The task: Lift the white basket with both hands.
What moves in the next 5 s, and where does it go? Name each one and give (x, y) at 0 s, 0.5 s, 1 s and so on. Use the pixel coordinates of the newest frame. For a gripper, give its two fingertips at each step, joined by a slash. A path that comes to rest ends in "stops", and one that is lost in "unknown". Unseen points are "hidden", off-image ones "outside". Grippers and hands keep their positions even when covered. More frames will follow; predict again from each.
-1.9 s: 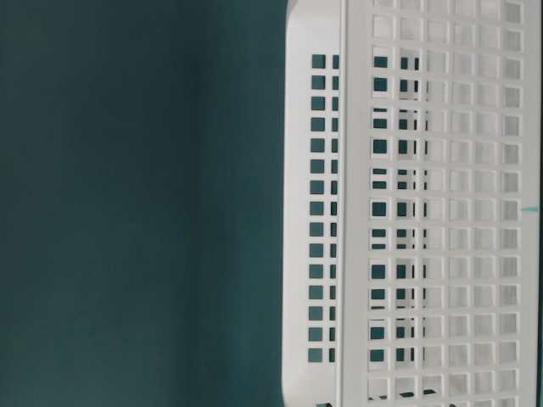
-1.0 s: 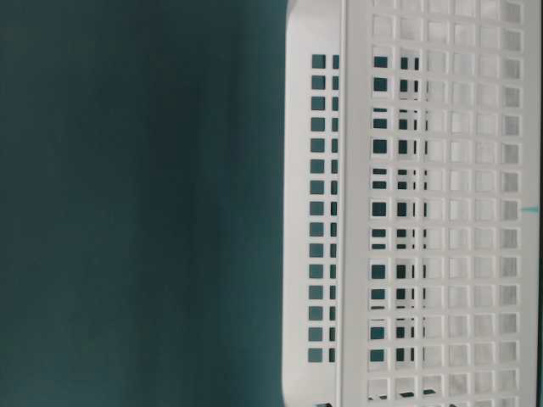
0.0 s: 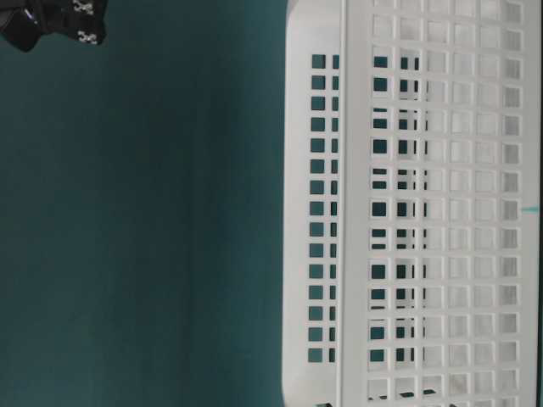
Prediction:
white plastic basket: (412, 203) (412, 203) (412, 203) (412, 203) (412, 203) (413, 202) (414, 202) (402, 203) (323, 204) (160, 196) (67, 195)
left gripper: outside outside (288, 400)/(283, 395) (328, 379)/(320, 373) (361, 359)/(351, 353) (380, 385)/(373, 379) (392, 402)/(387, 396) (375, 404)/(370, 400) (292, 405)/(285, 404) (118, 404)/(111, 399) outside
right gripper: outside (249, 4)/(241, 4) (303, 24)/(297, 26) (372, 43)/(364, 46) (407, 52)/(396, 55) (416, 21)/(408, 25) (423, 1)/(417, 5) (410, 2)/(403, 6) (335, 0)/(308, 3) (173, 1)/(146, 4) outside

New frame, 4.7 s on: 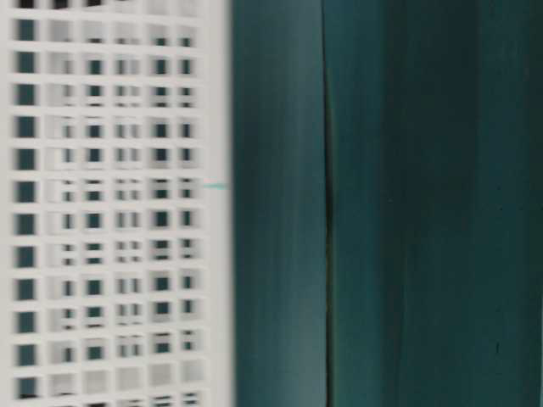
white plastic basket: (93, 193) (50, 196) (6, 199) hidden hidden hidden (18, 195) (76, 180) (169, 185) (261, 198) (313, 205)
left gripper: (47, 403)/(38, 397) outside outside outside outside outside outside (117, 388)/(109, 381) (173, 396)/(165, 389) (247, 405)/(241, 399) (293, 405)/(286, 402)
right gripper: (106, 1)/(81, 4) outside outside outside outside outside outside outside outside (269, 6)/(257, 13) (315, 13)/(307, 22)

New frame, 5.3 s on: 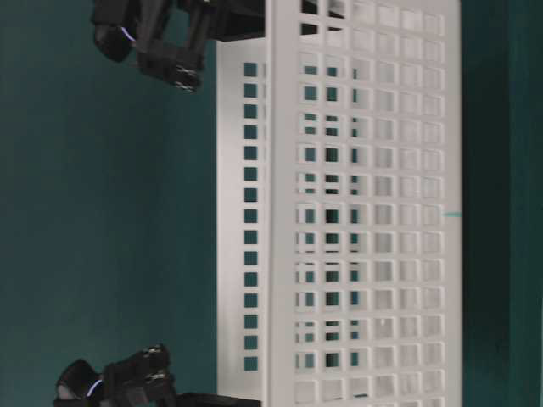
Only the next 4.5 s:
white plastic basket: (343, 212) (372, 210) (399, 208) (411, 205) stops
left gripper: (318, 405)/(310, 404) (349, 405)/(340, 405) (377, 405)/(369, 405) (391, 405)/(383, 402) (394, 404)/(384, 398) (402, 391)/(388, 384) (371, 395)/(359, 388) (288, 404)/(279, 401) outside outside
right gripper: (347, 16)/(342, 29) (377, 11)/(370, 23) (406, 5)/(394, 17) (424, 1)/(400, 12) (426, 2)/(413, 13) (420, 34)/(413, 29) (388, 36)/(381, 40) (311, 37)/(303, 42) (204, 26)/(213, 25) (55, 62)/(136, 33)

